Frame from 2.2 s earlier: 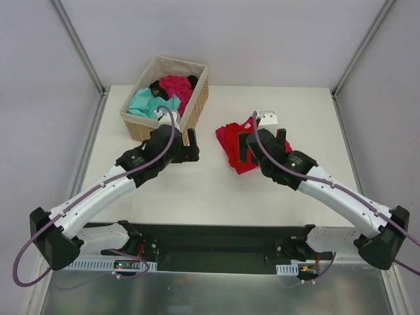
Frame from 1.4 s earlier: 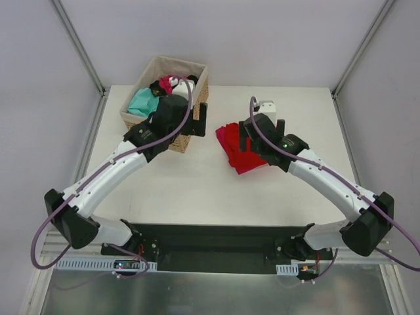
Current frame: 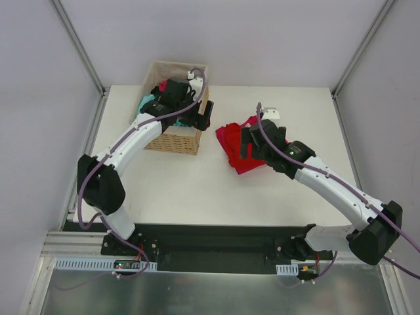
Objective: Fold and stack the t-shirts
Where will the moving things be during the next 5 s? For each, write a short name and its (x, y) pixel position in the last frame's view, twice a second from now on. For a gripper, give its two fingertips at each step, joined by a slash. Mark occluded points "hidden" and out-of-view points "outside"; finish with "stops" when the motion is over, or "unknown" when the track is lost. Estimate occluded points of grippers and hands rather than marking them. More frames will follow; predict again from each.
wicker basket: (173, 107) (172, 104) (144, 104) (111, 108) (109, 104) (107, 102) (105, 102) stops
teal t-shirt: (165, 112) (158, 104) (132, 107) (103, 115) (101, 109) (98, 107) stops
folded red t-shirt: (255, 144) (255, 144) (255, 144) (255, 144) (255, 144) (255, 144) (255, 144) (255, 144) (255, 144) (255, 144) (262, 137)
folded magenta t-shirt: (253, 144) (253, 144) (253, 144) (253, 144) (253, 144) (253, 144) (253, 144) (253, 144) (253, 144) (253, 144) (261, 137)
crumpled pink t-shirt: (178, 96) (184, 92) (152, 92) (111, 96) stops
black t-shirt: (167, 100) (169, 94) (140, 96) (100, 106) (101, 101) (102, 99) (100, 100) hidden (99, 101) stops
robot's left gripper: (190, 115)/(210, 124) (189, 127)/(190, 128) (165, 126)/(167, 127) (142, 124)/(144, 123) (141, 118)/(142, 118) (134, 118)/(135, 118) (111, 113)/(131, 109) (105, 73)/(131, 69) (152, 149)/(177, 145) (167, 162)/(192, 161) (165, 161)/(190, 160)
robot's right gripper: (244, 148)/(268, 148) (245, 150)/(270, 150) (246, 152)/(270, 152) (245, 154)/(269, 153) (245, 154)/(268, 154) (246, 160)/(269, 159) (242, 164)/(265, 162) (239, 166)/(262, 163) (237, 163)/(260, 160) (239, 144)/(260, 145) (239, 145)/(259, 147)

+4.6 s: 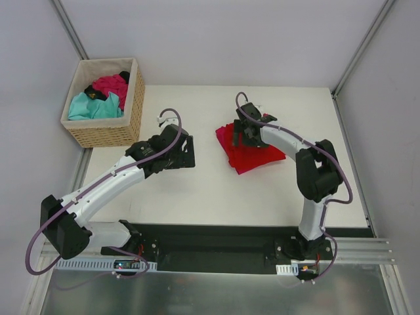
folded red t-shirt: (255, 144) (265, 134) (275, 124) (285, 117) (288, 116) (289, 116) (289, 116) (293, 115) (302, 115) (317, 114) (323, 115)
folded magenta t-shirt: (253, 144) (264, 135) (275, 125) (286, 118) (289, 116) (290, 116) (290, 116) (293, 116) (303, 115) (318, 115) (324, 116)
robot's left gripper: (166, 162)/(191, 160) (165, 160)/(190, 160) (164, 156)/(189, 156) (165, 154)/(190, 155) (165, 155)/(190, 156) (165, 156)/(190, 155) (166, 157)/(191, 157) (167, 155)/(192, 156) stops
robot's right gripper: (239, 145)/(259, 146) (243, 141)/(263, 145) (261, 126)/(279, 133) (275, 113)/(291, 123) (277, 103)/(296, 111) (233, 108)/(251, 113) (231, 110)/(248, 115) (247, 109)/(263, 117) (261, 106)/(276, 115) (280, 100)/(293, 111) (269, 95)/(286, 103)

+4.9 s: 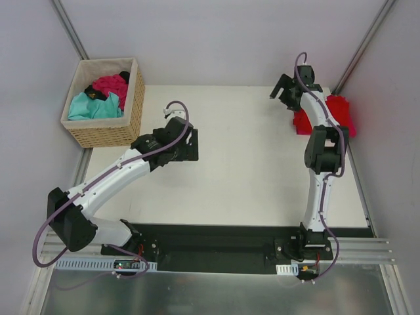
folded red t-shirt: (323, 115) (323, 115) (323, 115) (323, 115) (323, 115) (322, 113) (320, 106) stops
folded magenta t-shirt: (324, 116) (324, 116) (324, 116) (324, 116) (324, 116) (323, 114) (321, 107) stops
robot's left gripper: (169, 152)/(194, 153) (165, 153)/(191, 152) (165, 157)/(190, 157) (163, 160)/(188, 160) (163, 161)/(188, 161) (162, 160)/(187, 161) (162, 162)/(187, 163) (162, 157)/(187, 158) (123, 107)/(151, 99) (81, 114)/(103, 102) (70, 120)/(89, 107)
robot's right gripper: (272, 98)/(288, 107) (292, 121)/(314, 130) (306, 151)/(325, 159) (329, 153)/(346, 165) (330, 149)/(345, 159) (328, 138)/(342, 150) (323, 129)/(335, 143) (321, 126)/(335, 139) (266, 102)/(288, 112) (244, 147)/(266, 149) (245, 156)/(269, 156)

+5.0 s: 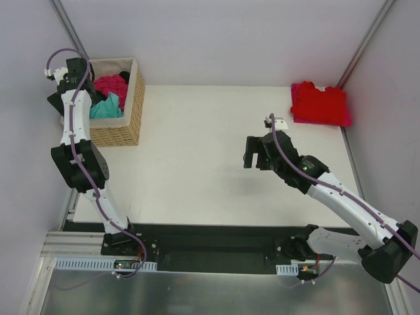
teal t-shirt: (95, 107) (96, 107) (97, 107) (98, 107) (163, 81) (202, 147) (214, 180) stops
robot's left gripper: (68, 120)/(88, 107) (74, 115)/(92, 102) (84, 113)/(86, 112) (92, 106)/(93, 106) (146, 45)/(147, 45) (202, 145)/(213, 147) (216, 149)/(238, 155) (183, 177)/(205, 179) (188, 208)/(211, 212) (198, 213)/(220, 220) (189, 217)/(207, 220)
robot's right gripper: (245, 157)/(268, 157) (240, 163)/(263, 161) (235, 168)/(258, 165) (231, 170)/(254, 166) (239, 174)/(262, 170) (251, 170)/(276, 168) (254, 170)/(279, 169) (248, 176)/(272, 173) (240, 187)/(262, 183) (252, 191)/(275, 190) (254, 195)/(276, 194)

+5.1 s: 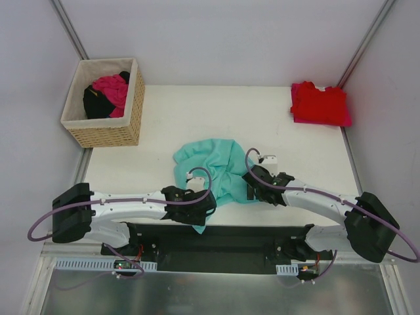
teal t-shirt: (214, 180) (214, 180) (214, 180) (214, 180) (225, 162) (213, 152) (232, 162) (247, 180) (247, 211) (228, 194) (227, 178)
robot's left gripper: (190, 219)/(202, 221) (194, 220)/(194, 220) (194, 220)/(194, 220) (191, 219)/(191, 219) (186, 156)/(186, 156) (136, 122)/(137, 122) (146, 110)/(146, 110) (106, 131)/(106, 132) (141, 141)/(141, 141) (172, 133)/(172, 133) (178, 120)/(179, 120)
robot's right gripper: (254, 193)/(275, 194) (255, 194)/(276, 195) (255, 193)/(274, 194) (263, 195)/(263, 195) (279, 127)/(279, 127) (330, 114)/(330, 114) (387, 103)/(387, 103) (407, 147)/(407, 147) (340, 123)/(340, 123) (281, 114)/(281, 114) (272, 113)/(272, 113)

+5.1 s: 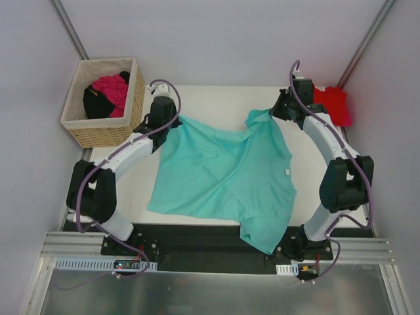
teal t-shirt: (226, 176) (223, 161) (223, 159) (222, 159) (222, 159) (222, 159) (220, 161) (218, 164) stops
robot's left gripper: (176, 115)/(176, 115) (170, 110)/(170, 110) (148, 105)/(166, 96) (183, 130)/(204, 127) (178, 166)/(198, 161) (171, 177)/(192, 171) (165, 179)/(185, 171) (158, 183)/(179, 175) (171, 154)/(192, 148) (166, 158)/(187, 151) (167, 156)/(187, 149)
robot's right gripper: (271, 112)/(271, 112) (266, 99)/(266, 99) (260, 96)/(278, 102) (247, 138)/(268, 143) (253, 175)/(273, 180) (254, 186)/(274, 191) (260, 189)/(281, 195) (267, 189)/(289, 195) (251, 159)/(271, 165) (233, 152)/(252, 157) (235, 147)/(253, 154)

